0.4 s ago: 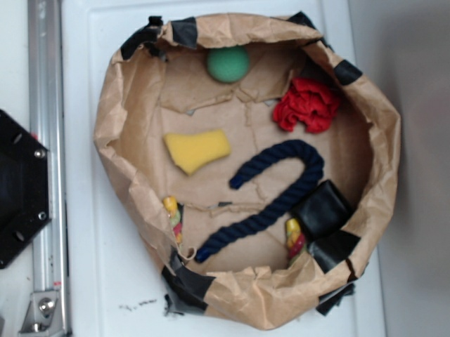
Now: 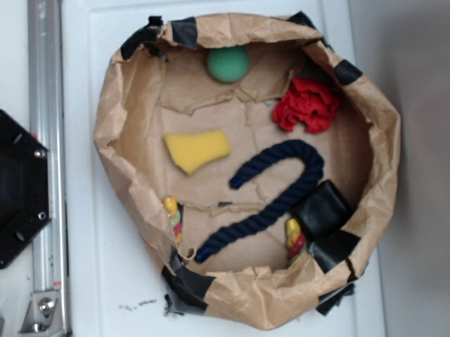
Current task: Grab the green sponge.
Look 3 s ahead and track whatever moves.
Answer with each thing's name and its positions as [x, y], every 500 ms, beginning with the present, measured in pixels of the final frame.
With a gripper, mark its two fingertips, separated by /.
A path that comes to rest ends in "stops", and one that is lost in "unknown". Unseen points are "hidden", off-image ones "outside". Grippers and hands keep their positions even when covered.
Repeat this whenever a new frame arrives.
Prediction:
yellow and green sponge: [196, 150] hidden hidden hidden [190, 120] [170, 115] [169, 117]
black robot gripper: outside outside [225, 176]/[229, 104] [226, 157]/[229, 106] [219, 137]/[220, 105] [202, 134]/[202, 98] [197, 139]/[195, 98]

